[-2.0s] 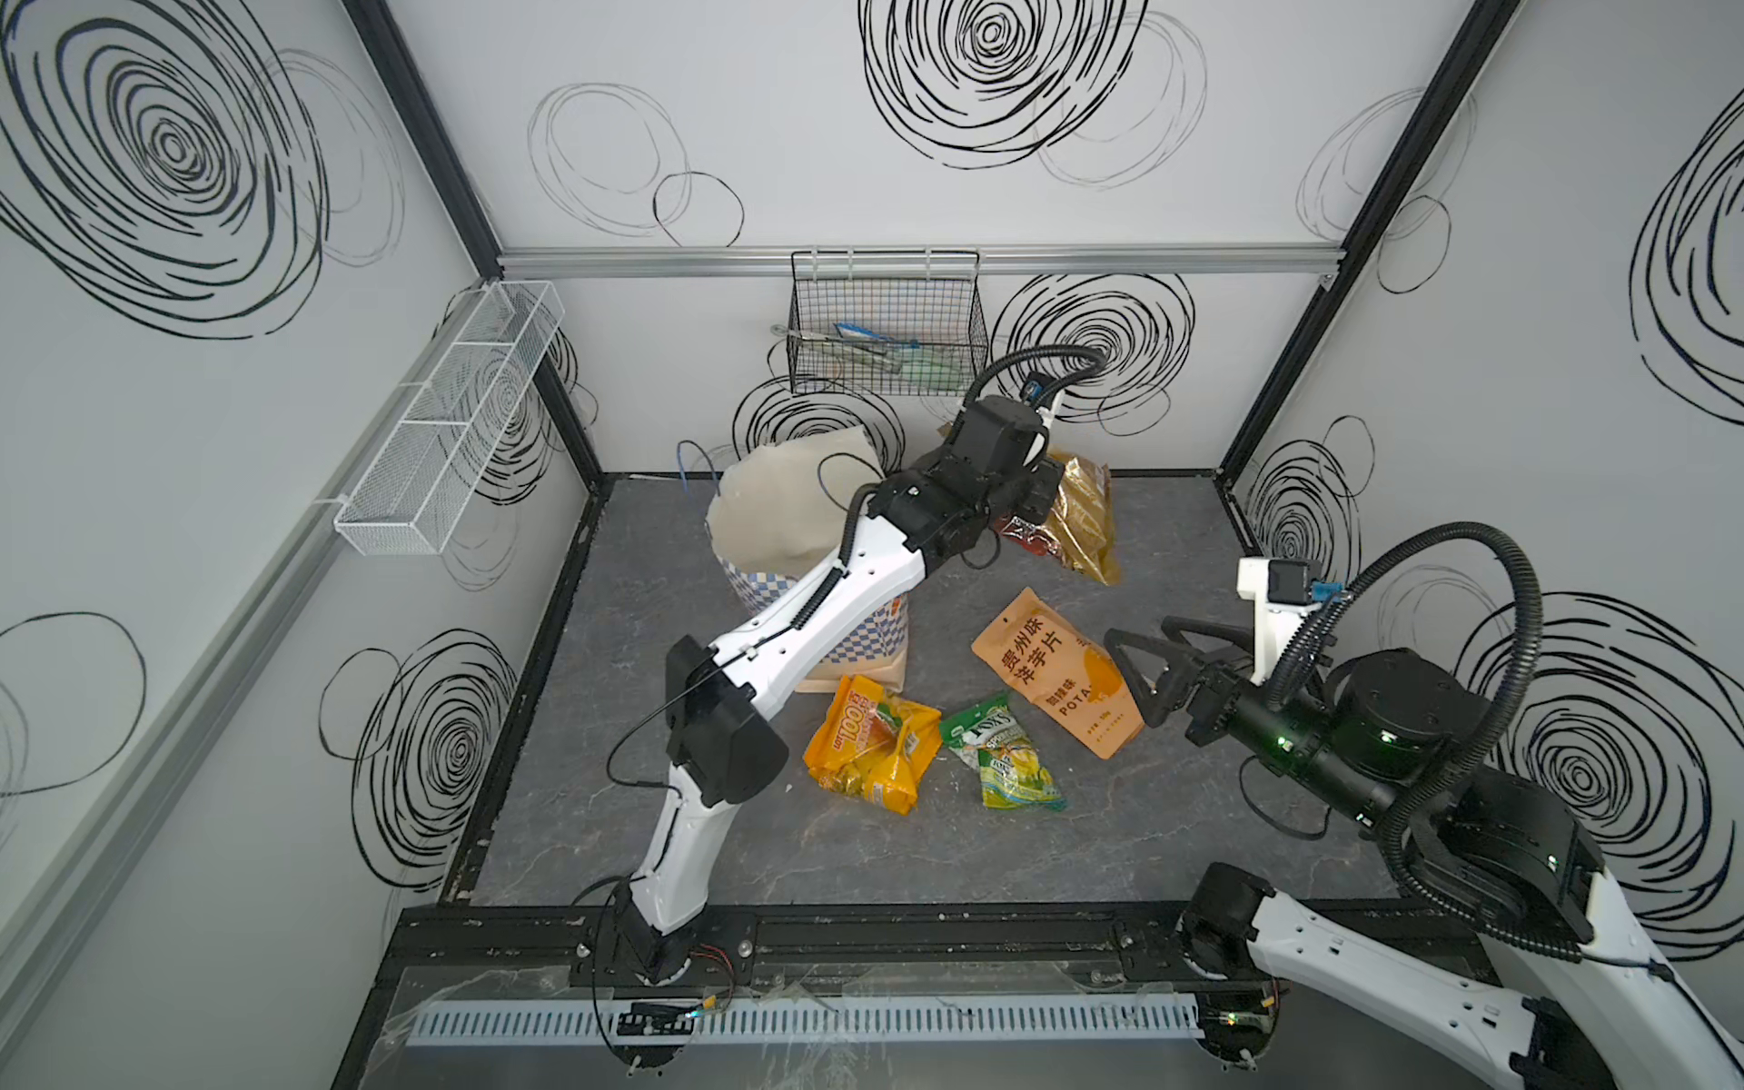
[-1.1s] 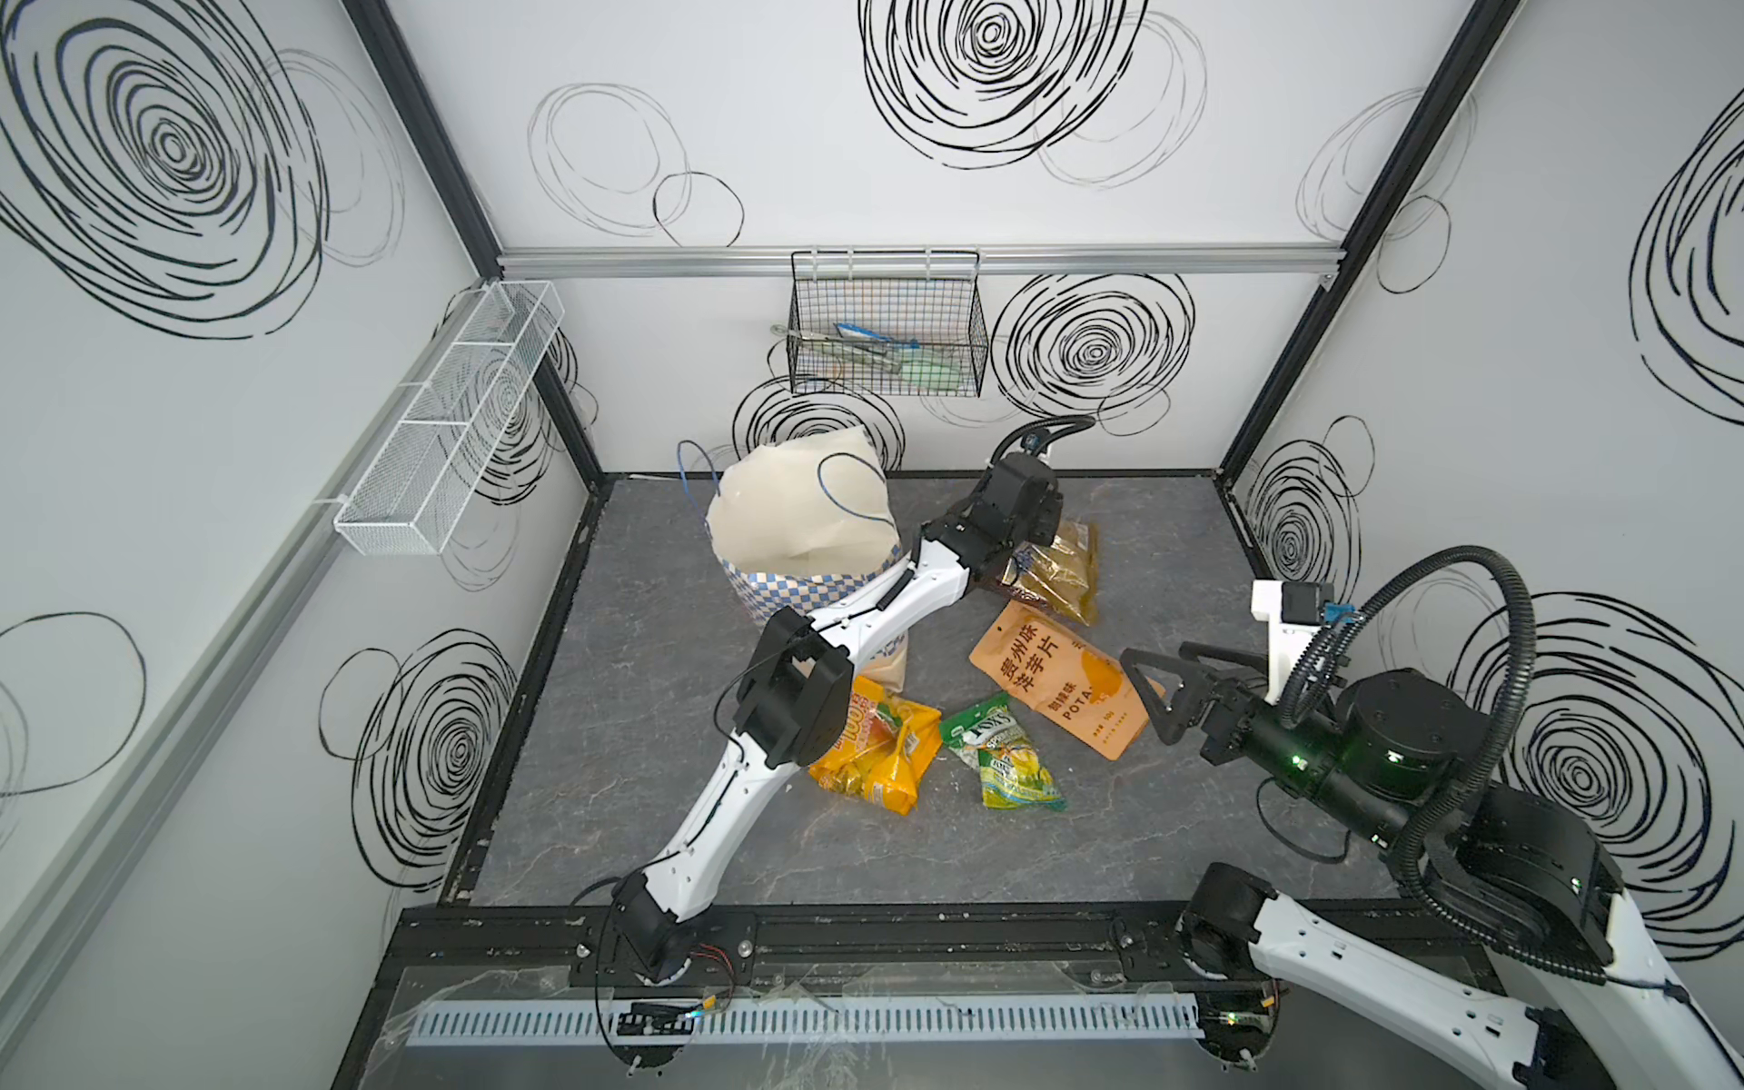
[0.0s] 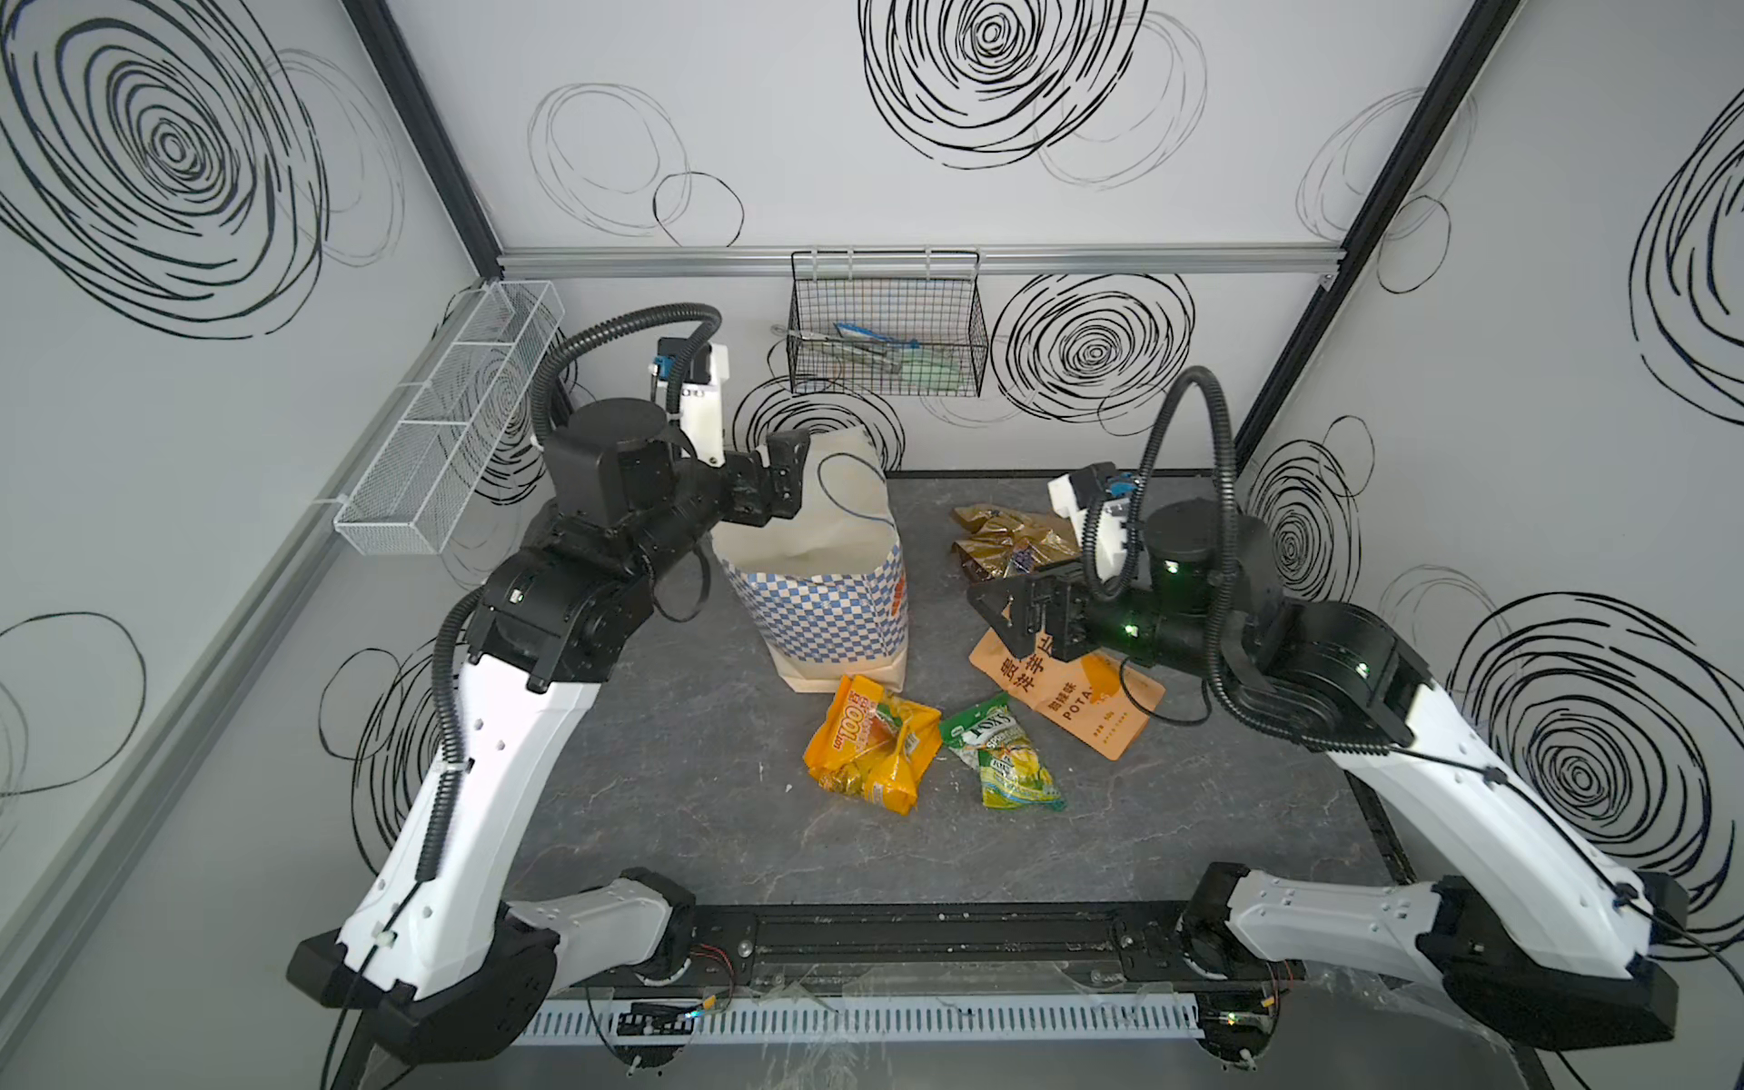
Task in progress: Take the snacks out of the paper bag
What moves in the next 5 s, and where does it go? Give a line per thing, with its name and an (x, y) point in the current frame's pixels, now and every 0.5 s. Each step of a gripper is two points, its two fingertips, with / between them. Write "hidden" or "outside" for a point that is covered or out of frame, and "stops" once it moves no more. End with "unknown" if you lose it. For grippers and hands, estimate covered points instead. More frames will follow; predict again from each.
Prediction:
left gripper: (804, 441)/(793, 512) (778, 434)/(776, 488) (826, 447)/(822, 495) (862, 530)/(856, 569) (879, 549)/(871, 582) (877, 562)/(866, 594) (875, 565)/(862, 597) (877, 571)/(864, 599) (875, 578)/(864, 599) (875, 573)/(866, 592) (872, 533)/(862, 570)
right gripper: (970, 591)/(1016, 657) (868, 624)/(917, 676) (844, 638)/(893, 689) (863, 651)/(913, 700) (861, 651)/(913, 700) (873, 652)/(925, 704) stops

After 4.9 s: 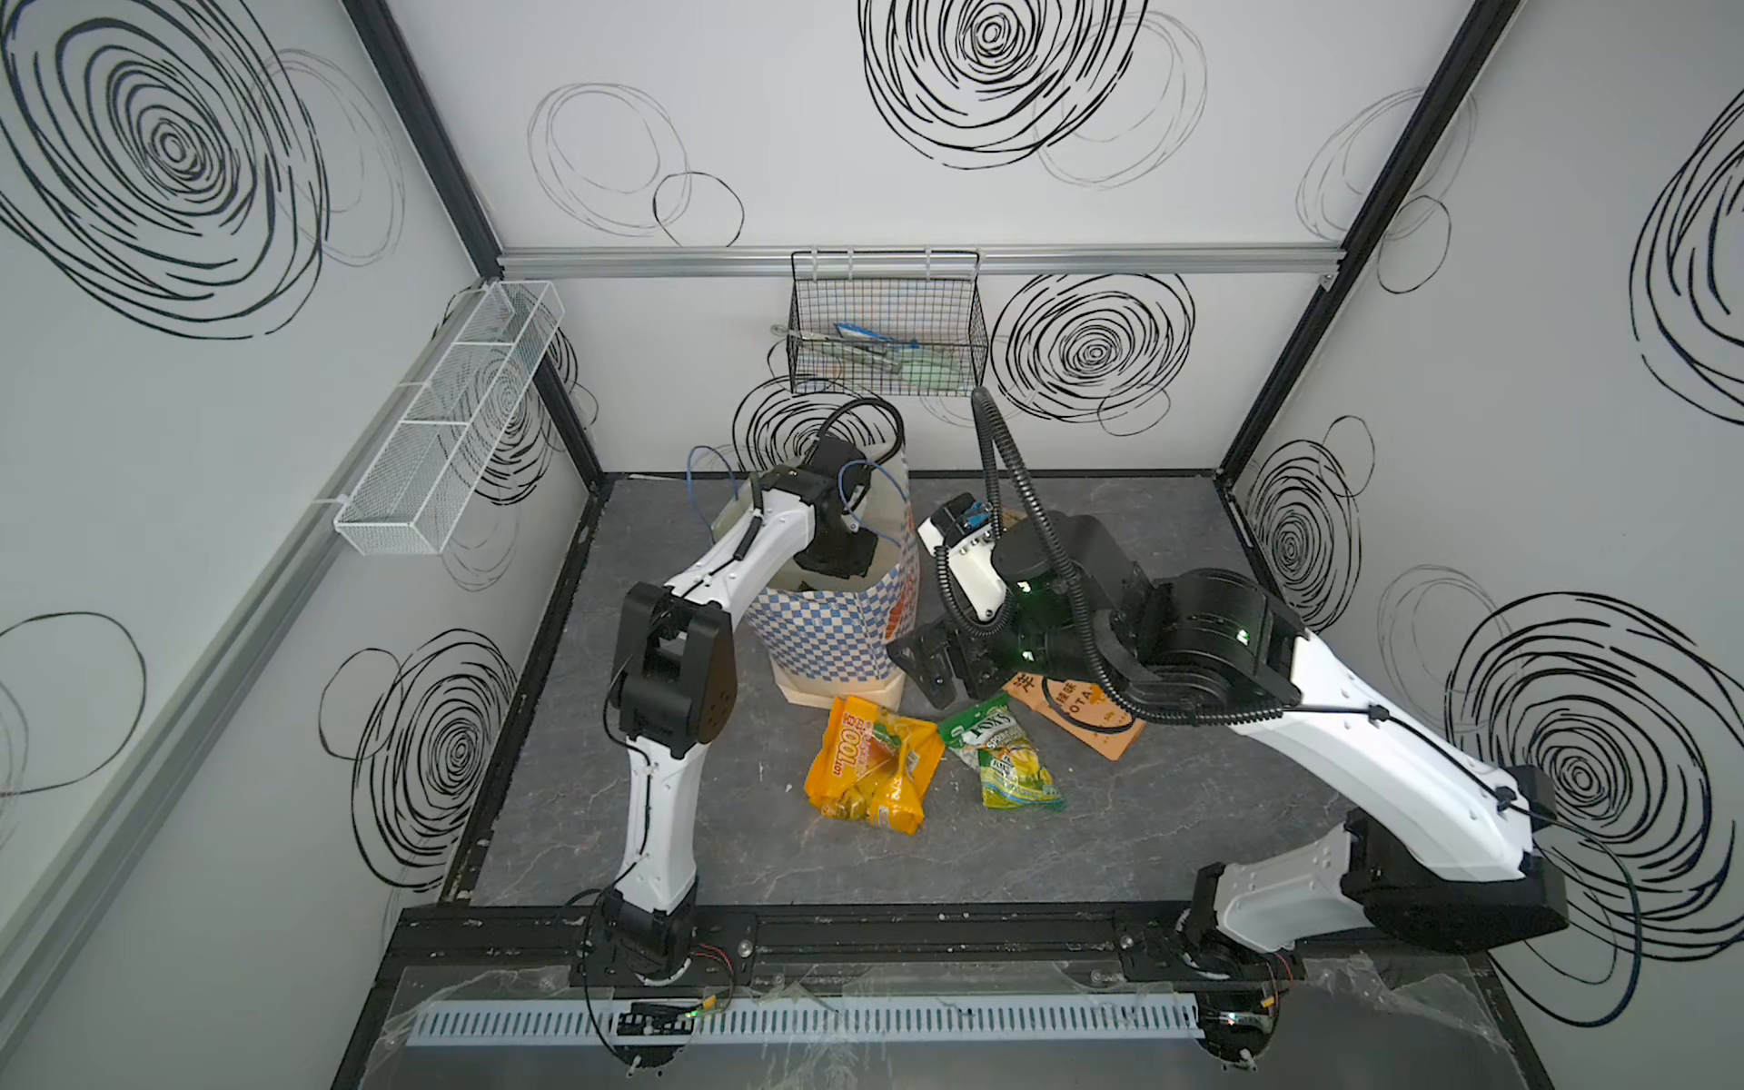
left gripper: (875, 540)/(864, 575) (855, 493)/(846, 534) (865, 512)/(853, 553) (883, 578)/(867, 608) (872, 580)/(853, 610) (867, 583)/(850, 610) (864, 589)/(856, 602) (861, 591)/(856, 599) (866, 572)/(860, 580) (858, 534)/(852, 542) (842, 508)/(837, 517)

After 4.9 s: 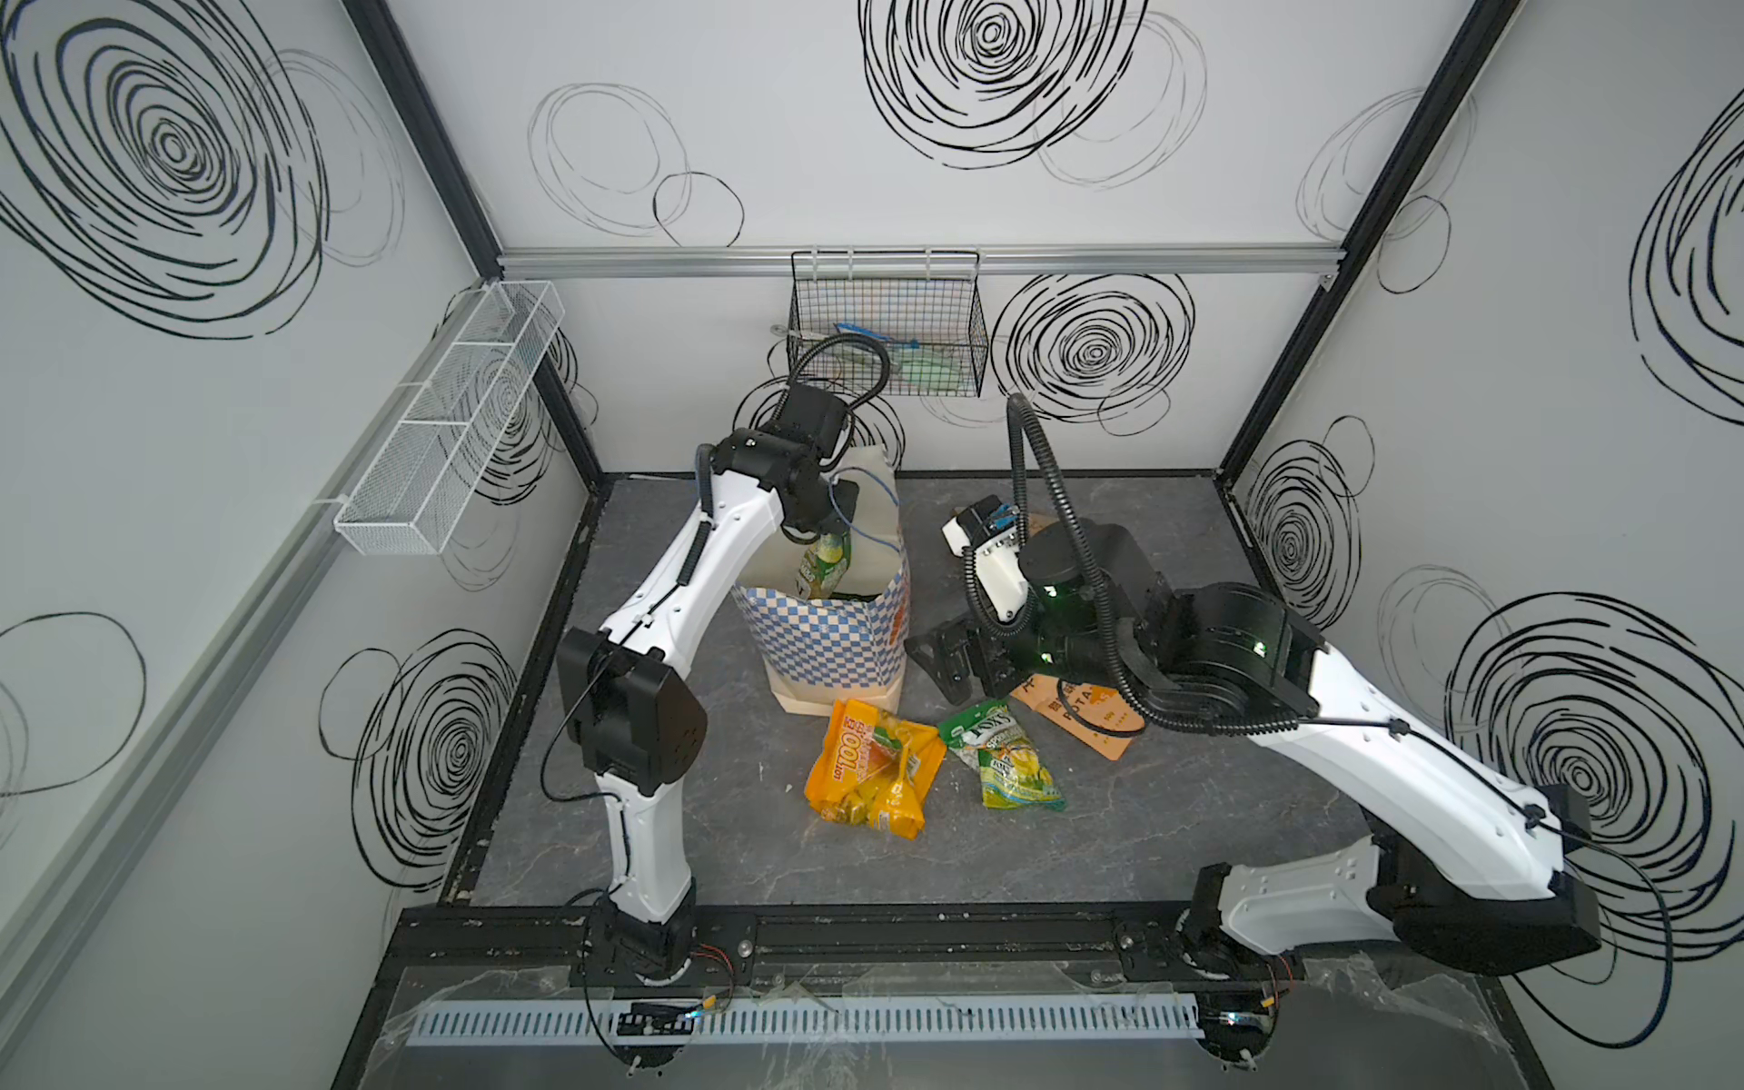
green and yellow candy packet: (823, 559) (813, 543) (793, 512) (776, 463) (869, 438) (946, 591) (954, 690) stops
left gripper: (845, 512)/(839, 520) (833, 493)/(828, 501) (812, 459)/(807, 469) (796, 410)/(791, 421) (868, 391)/(863, 404) (1015, 428)/(998, 473) (1084, 482)/(1056, 542) (1030, 486)/(1003, 549) (837, 463)/(828, 526) (837, 485)/(831, 537) (850, 523)/(842, 570)
right gripper: (905, 643)/(956, 703) (905, 643)/(956, 703) (908, 641)/(960, 701) (925, 634)/(975, 697) (967, 629)/(1016, 700) (1033, 652)/(1077, 728) (1068, 676)/(1105, 750) (1050, 671)/(1090, 744) (973, 646)/(1019, 706) stops

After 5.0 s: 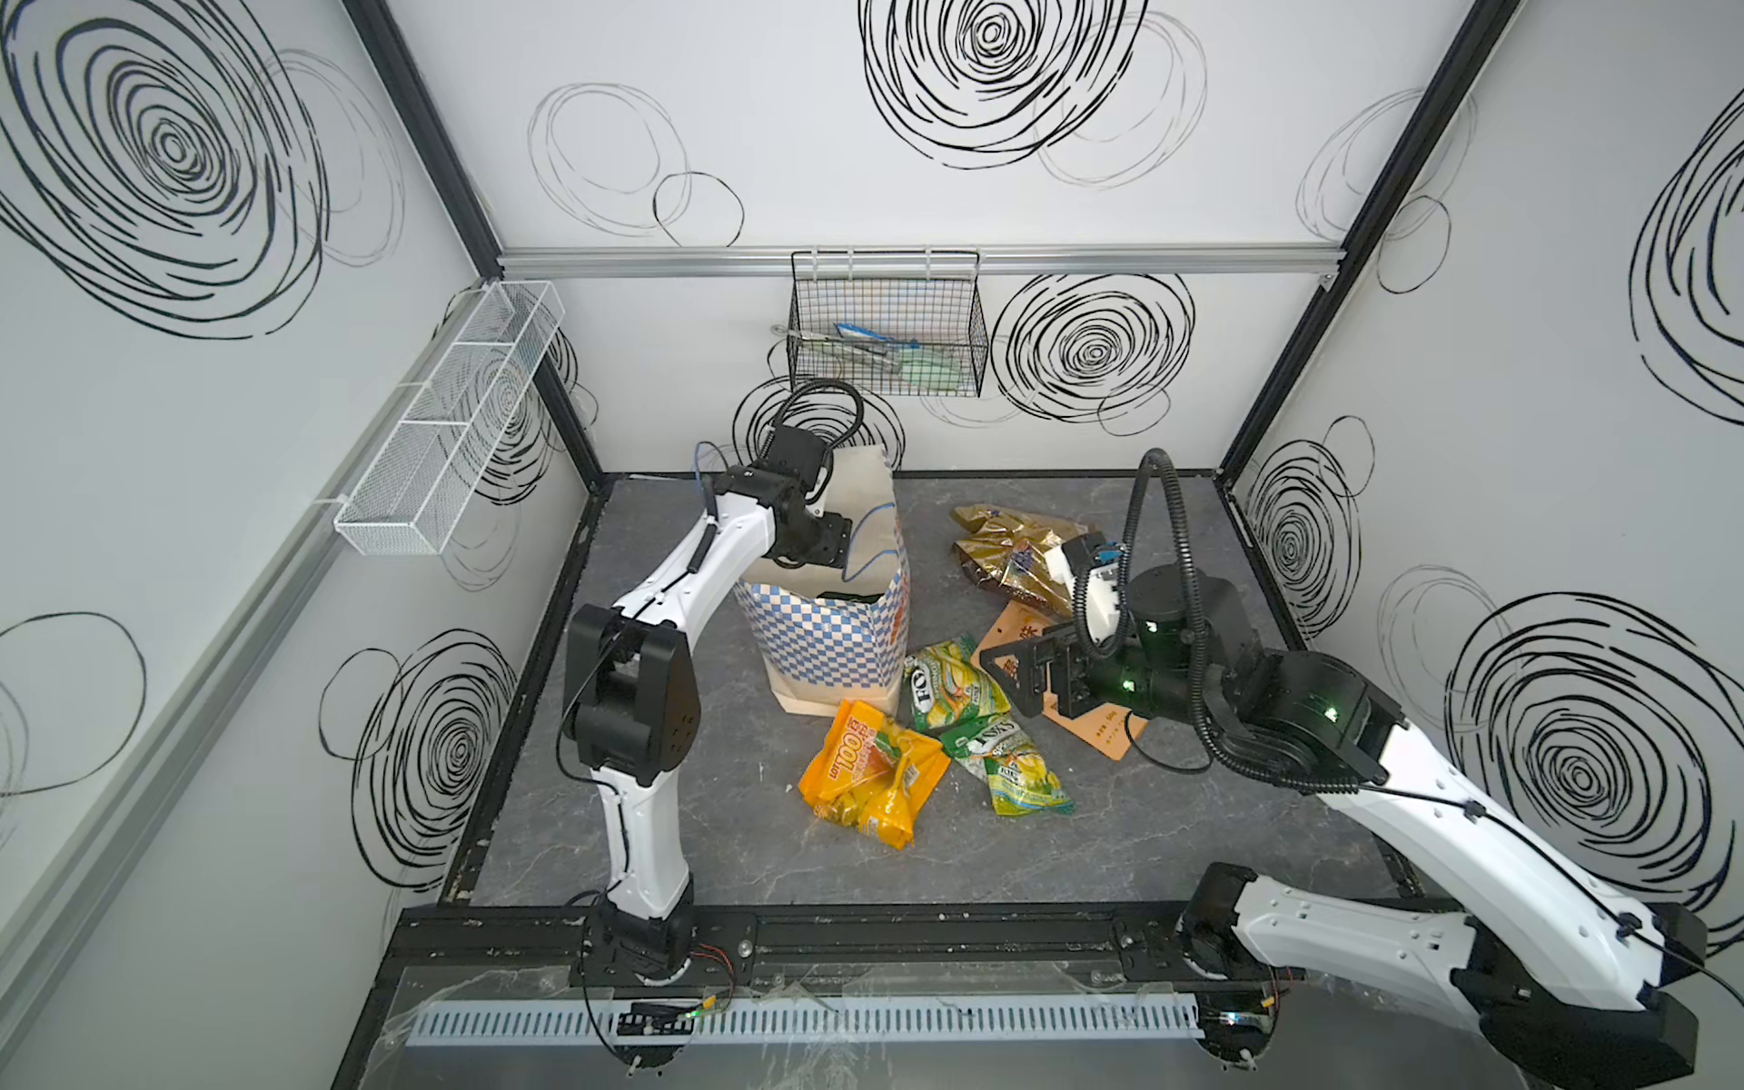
green and white candy packet: (850, 610) (850, 610) hidden hidden hidden hidden (856, 591) (834, 559) (818, 531) (801, 493) (804, 436)
left gripper: (850, 523)/(842, 570) (845, 557)/(835, 596) (849, 578)/(836, 611) (855, 583)/(841, 615) (869, 588)/(858, 611) (874, 595)/(868, 606) (868, 573)/(863, 581) (858, 520)/(853, 529) (845, 482)/(839, 490) (831, 450)/(826, 458) (815, 411)/(809, 422)

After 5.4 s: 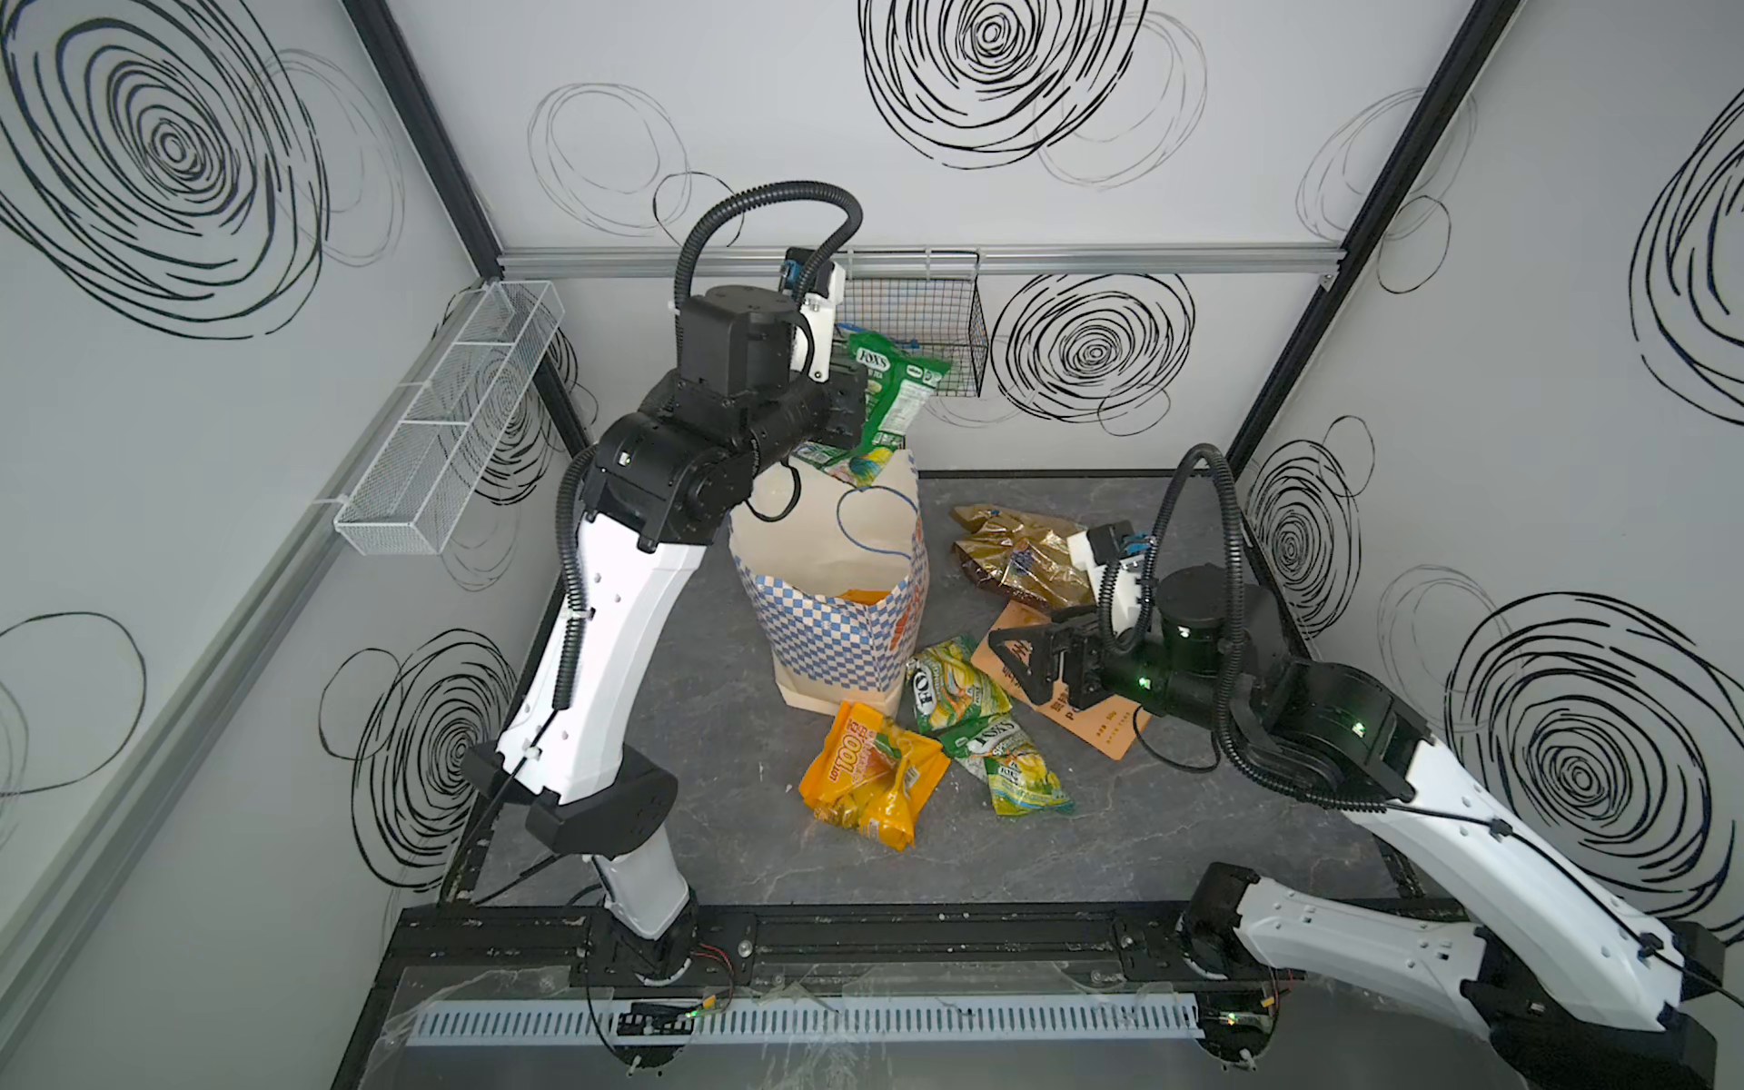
green and white candy packet: (872, 403) (1044, 485) (997, 589) (993, 610) (985, 625) stops
left gripper: (864, 403)/(858, 414) (1006, 482)/(1000, 493) (1030, 572)/(1025, 583) (999, 568)/(978, 595) (1006, 532)/(982, 572) (949, 449)/(929, 511) (877, 454)/(861, 519) (845, 524)/(831, 575) (847, 561)/(831, 610) (853, 585)/(833, 624) (851, 614)/(829, 646)
right gripper: (989, 635)/(1038, 703) (1036, 627)/(1074, 700) (1071, 640)/(1112, 719) (1081, 646)/(1120, 727) (1073, 650)/(1108, 727) (1043, 650)/(1074, 720) (1017, 647)/(1049, 713) stops

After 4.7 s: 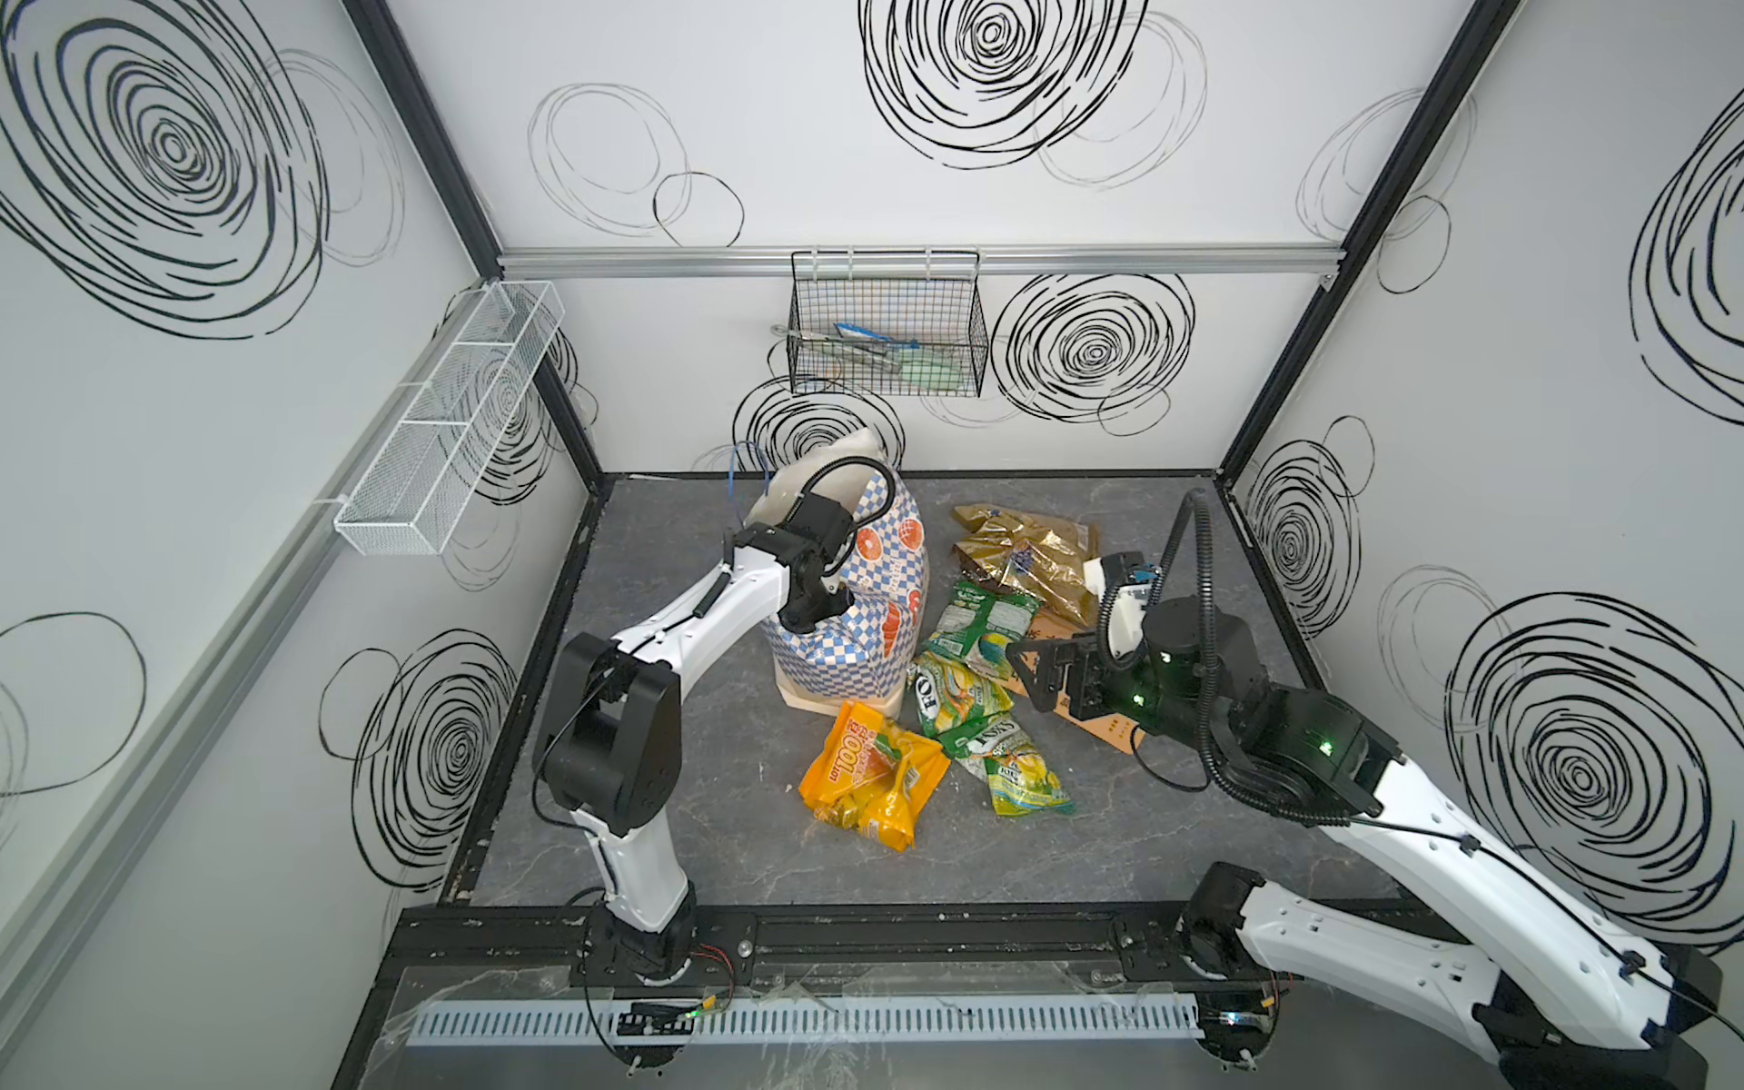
bright orange snack bag: hidden hidden hidden hidden hidden (857, 546) (847, 489) (842, 465) (845, 467) (861, 476) (873, 472)
left gripper: (856, 594)/(834, 629) (847, 627)/(826, 657) (839, 632)/(828, 649) (838, 629)/(833, 637) (848, 606)/(842, 614) (849, 571)/(843, 579) (837, 520)/(832, 531) (830, 504)/(825, 515) (829, 513)/(824, 523) (838, 522)/(832, 533) (848, 516)/(843, 527)
right gripper: (1006, 646)/(1041, 711) (1008, 646)/(1044, 711) (1014, 646)/(1049, 714) (1016, 646)/(1052, 714) (1016, 646)/(1052, 714) (1016, 646)/(1052, 714) (1016, 646)/(1052, 714) (985, 595)/(1026, 663) (933, 511)/(982, 579) (893, 439)/(938, 489) (882, 434)/(926, 476)

